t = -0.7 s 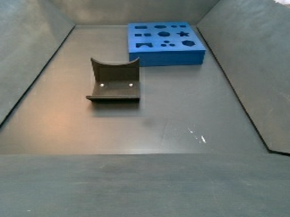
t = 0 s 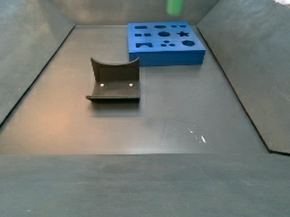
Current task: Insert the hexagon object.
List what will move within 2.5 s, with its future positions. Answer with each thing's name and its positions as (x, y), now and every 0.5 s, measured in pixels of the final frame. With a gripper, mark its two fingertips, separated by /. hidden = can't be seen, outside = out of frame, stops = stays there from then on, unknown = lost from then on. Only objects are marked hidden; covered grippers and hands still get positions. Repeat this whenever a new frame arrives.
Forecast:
green hexagonal peg: (176, 1) (193, 20) (193, 27) (188, 31) (184, 37) (184, 40)
robot gripper: outside (189, 20)/(206, 21) (186, 22)/(202, 24) (181, 26)/(196, 28) (177, 32)/(192, 35) (177, 36)/(192, 39)

